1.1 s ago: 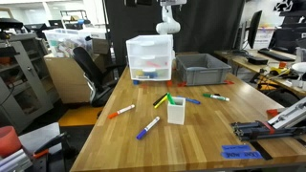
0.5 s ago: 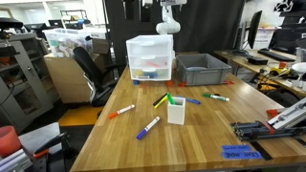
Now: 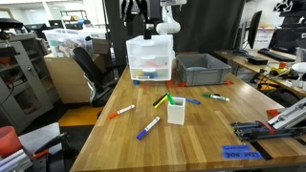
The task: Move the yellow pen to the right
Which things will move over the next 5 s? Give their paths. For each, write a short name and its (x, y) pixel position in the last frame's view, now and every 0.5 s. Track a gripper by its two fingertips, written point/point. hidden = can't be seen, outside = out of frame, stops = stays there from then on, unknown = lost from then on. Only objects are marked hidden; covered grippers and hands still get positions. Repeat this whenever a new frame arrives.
gripper: (149, 39)/(132, 36) (148, 38)/(131, 36) (143, 52)/(128, 53) (153, 75)/(139, 75) (152, 84)/(138, 82) (152, 85)/(138, 83) (160, 98)/(147, 94) (166, 100)/(153, 97) (169, 102)/(156, 99) (166, 101)/(160, 99) (165, 101)/(163, 100)

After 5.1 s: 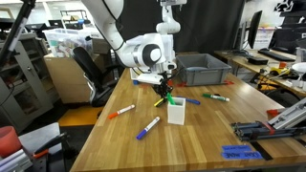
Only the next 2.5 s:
yellow pen: (162, 100) (164, 96) (167, 91) (174, 82) (179, 76) (175, 75)
gripper: (166, 101)/(164, 101) (170, 100)/(169, 99) (170, 94)/(169, 94) (178, 82)/(177, 81) (185, 80)/(184, 79) (176, 77)/(175, 76)

